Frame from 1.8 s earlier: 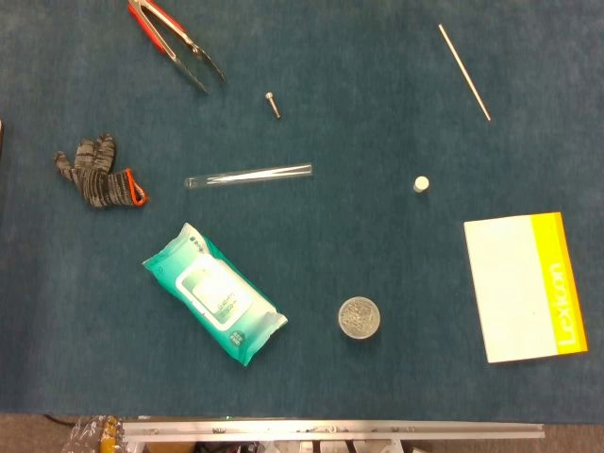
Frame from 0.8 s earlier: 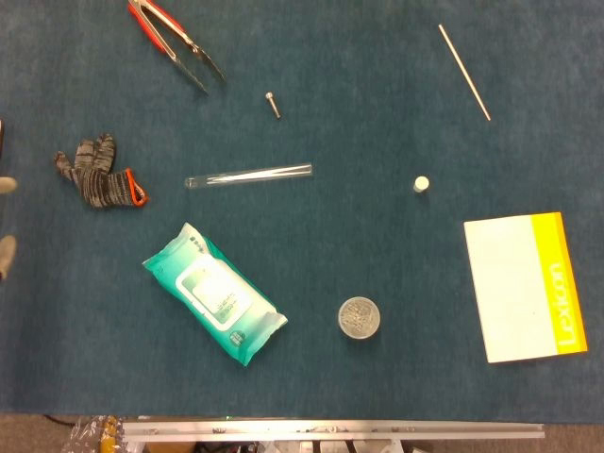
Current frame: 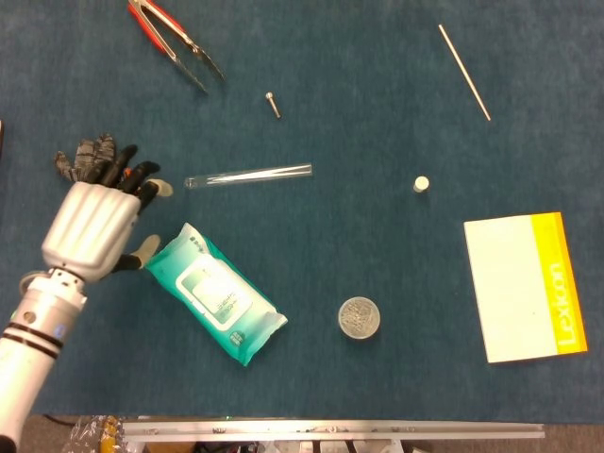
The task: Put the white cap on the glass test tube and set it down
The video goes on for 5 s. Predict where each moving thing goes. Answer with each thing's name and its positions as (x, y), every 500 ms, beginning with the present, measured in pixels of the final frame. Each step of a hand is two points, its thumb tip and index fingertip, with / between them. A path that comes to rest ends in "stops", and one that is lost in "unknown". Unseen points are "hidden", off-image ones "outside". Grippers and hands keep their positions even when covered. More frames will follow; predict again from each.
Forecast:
glass test tube: (248, 176) (248, 176) (248, 176) (248, 176) (248, 176) (249, 177) (252, 183) (244, 181) (231, 176) (200, 164) (187, 167)
left robot hand: (156, 238)/(170, 192) (194, 217)/(206, 177) (219, 199)/(224, 165) (239, 187)/(238, 157) (252, 189)/(249, 161) (258, 190)/(256, 167) (260, 191)/(259, 177) (251, 190)/(254, 176) (239, 185)/(241, 171) (212, 173)/(214, 157) (200, 177)/(202, 160)
right robot hand: outside (600, 160)/(601, 95) (596, 161)/(596, 96) (593, 162)/(593, 98) (597, 163)/(598, 99) outside outside outside outside (546, 173)/(535, 136) (512, 188)/(500, 160)

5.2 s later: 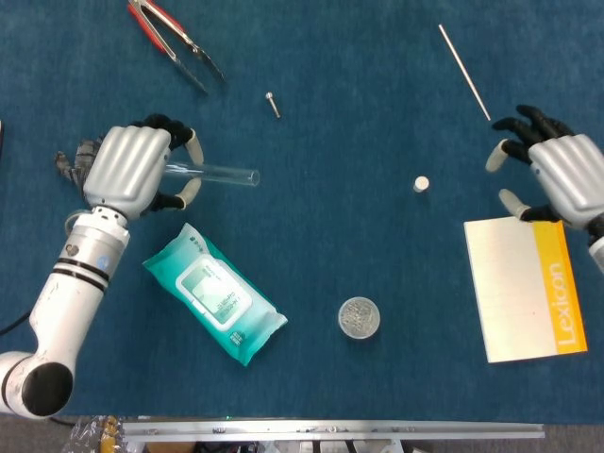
glass test tube: (185, 170) (183, 182) (179, 186) (175, 187) (172, 187) (172, 188) (172, 184) (186, 185) (201, 187) (216, 189) (227, 188)
white cap: (421, 184) (421, 184) (421, 184) (421, 184) (421, 184) (422, 184) (415, 176) (388, 151) (359, 139) (332, 147) (313, 158)
left robot hand: (197, 180)/(199, 162) (194, 193)/(196, 175) (189, 196)/(191, 178) (185, 197)/(187, 179) (182, 197)/(184, 180) (184, 198)/(185, 181) (183, 194)/(184, 177) (198, 195)/(200, 177) (214, 195)/(216, 178) (229, 195)/(232, 178) (239, 193)/(243, 176)
right robot hand: (503, 193)/(491, 168) (474, 195)/(462, 168) (444, 201)/(431, 172) (428, 197)/(419, 172) (421, 192)/(415, 176) (421, 192)/(417, 178) (415, 184)/(411, 169) (389, 159)/(384, 143) (361, 148)/(354, 131) (335, 156)/(327, 137) (318, 168)/(308, 149)

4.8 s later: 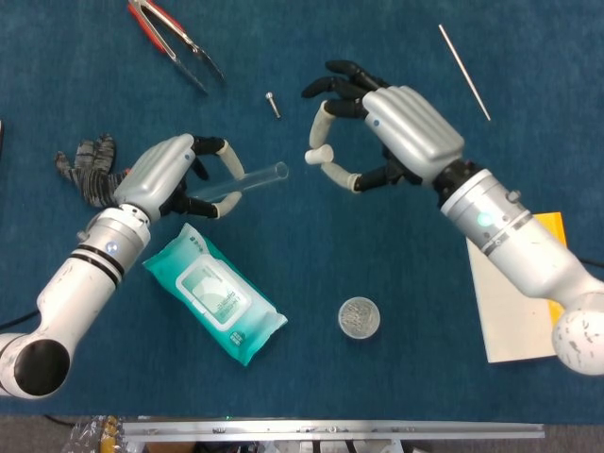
glass test tube: (225, 189) (231, 187) (235, 190) (239, 192) (240, 188) (244, 186) (239, 189) (226, 199) (225, 207) (225, 207) (223, 217)
white cap: (319, 155) (301, 164) (296, 166) (295, 167) (301, 169) (310, 177) (307, 190) (293, 205) (290, 216) (288, 216) (286, 226)
left robot hand: (237, 194)/(241, 176) (243, 192)/(247, 174) (250, 194)/(253, 176) (254, 195)/(257, 177) (253, 194)/(257, 176) (250, 194)/(253, 177) (240, 198)/(243, 181) (229, 208)/(231, 191) (231, 216)/(233, 200) (231, 215)/(233, 201) (227, 211)/(234, 185)
right robot hand: (324, 165)/(314, 146) (306, 174)/(296, 156) (300, 175)/(290, 157) (295, 177)/(287, 160) (293, 177)/(288, 165) (297, 172)/(293, 161) (327, 154)/(323, 143) (384, 134)/(380, 122) (406, 136)/(402, 126) (413, 136)/(409, 126) (421, 135)/(417, 124)

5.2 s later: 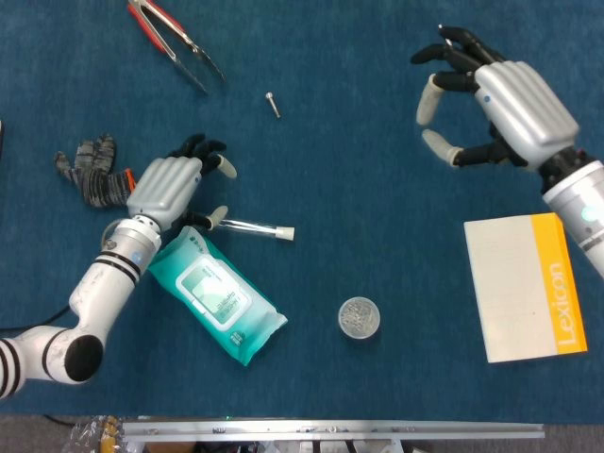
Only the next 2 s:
left robot hand: (225, 209)/(234, 176) (195, 174)/(204, 125) (98, 180)/(99, 116) (35, 200)/(29, 136) outside
right robot hand: (426, 134)/(422, 123) (511, 140)/(509, 127) (579, 143)/(578, 127) outside outside

